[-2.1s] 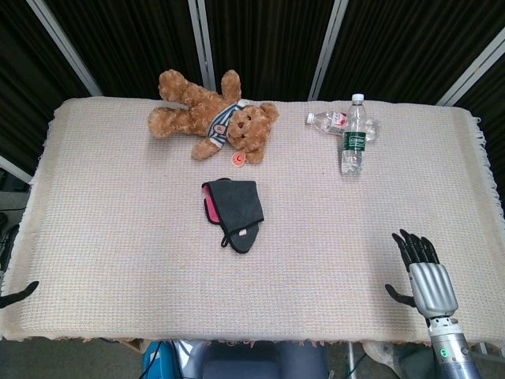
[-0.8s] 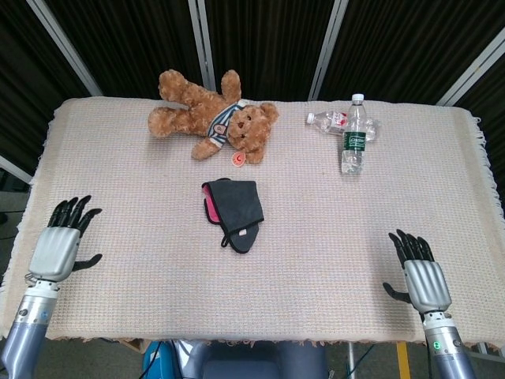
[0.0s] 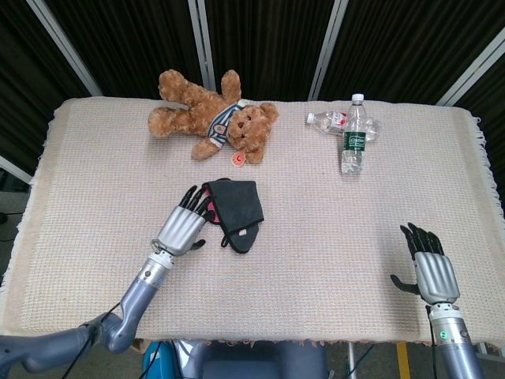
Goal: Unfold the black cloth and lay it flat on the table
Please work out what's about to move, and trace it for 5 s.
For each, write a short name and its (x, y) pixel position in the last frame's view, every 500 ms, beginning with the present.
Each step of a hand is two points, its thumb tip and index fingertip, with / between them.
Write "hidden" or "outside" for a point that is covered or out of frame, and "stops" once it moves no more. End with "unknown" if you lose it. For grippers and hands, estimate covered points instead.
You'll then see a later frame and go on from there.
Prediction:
black and pink cloth: (234, 212) (234, 212) (234, 212) (234, 212) (234, 212) (234, 212) (233, 211) (237, 212) (267, 195) (292, 178) (288, 161)
left robot hand: (204, 241)/(214, 213) (225, 252)/(238, 226) (225, 249)/(236, 224) (224, 249)/(234, 226) (225, 244)/(231, 230) (225, 238)/(227, 232) (223, 233)/(225, 227) (241, 189)/(245, 182) (296, 144)/(300, 135) (322, 123)/(328, 112) (316, 102)/(323, 90)
right robot hand: (391, 276)/(400, 226) (394, 273)/(405, 223) (393, 272)/(405, 223) (393, 272)/(405, 223) (393, 272)/(406, 223) (392, 273)/(404, 224) (392, 273)/(403, 224) (385, 269)/(396, 220) (360, 257)/(371, 205) (339, 248)/(350, 195) (339, 244)/(352, 192)

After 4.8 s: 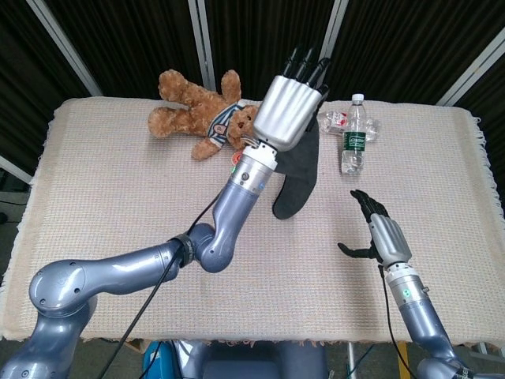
black and pink cloth: (293, 164) (281, 155) (296, 172) (309, 187) (307, 189) (301, 188) (297, 188) (295, 187) (293, 186) (291, 185) (288, 178)
left robot hand: (319, 106)/(326, 93) (312, 97)/(319, 84) (327, 123)/(334, 111) (344, 145)/(352, 133) (341, 144)/(349, 132) (334, 140)/(341, 129) (327, 137)/(334, 126) (322, 134)/(328, 123) (316, 132)/(322, 122) (295, 136)/(299, 128) (255, 139)/(258, 132)
right robot hand: (338, 244)/(350, 192) (342, 245)/(354, 193) (342, 245)/(354, 194) (336, 246)/(348, 197) (331, 242)/(345, 194) (309, 244)/(326, 197) (301, 230)/(317, 198) (301, 223)/(314, 201) (309, 225)/(317, 209) (322, 210)/(326, 199) (332, 177)/(336, 168)

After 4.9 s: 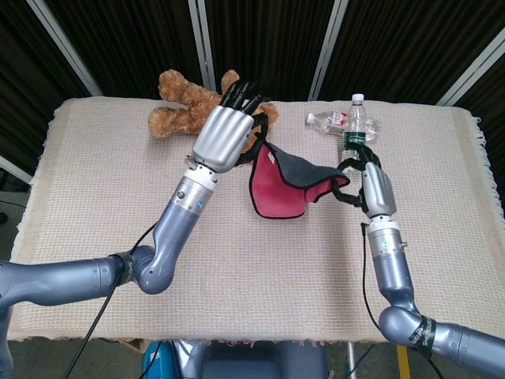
black and pink cloth: (289, 180) (287, 168) (290, 159) (290, 176) (286, 209) (280, 228) (279, 237) (280, 241) stops
left robot hand: (261, 139)/(264, 133) (233, 137)/(234, 131) (231, 132)/(233, 126) (231, 163)/(233, 157) (215, 228)/(217, 223) (208, 256)/(209, 251) (209, 272)/(210, 268) (212, 279)/(214, 275) (214, 289)/(218, 273) (187, 274)/(191, 246) (111, 282)/(107, 238)
right robot hand: (334, 182)/(337, 172) (327, 159)/(331, 150) (333, 137)/(337, 128) (343, 182)/(344, 173) (337, 237)/(337, 228) (332, 270)/(331, 259) (329, 285)/(327, 274) (328, 291)/(325, 280) (326, 295)/(326, 258) (337, 290)/(340, 244) (358, 286)/(361, 238)

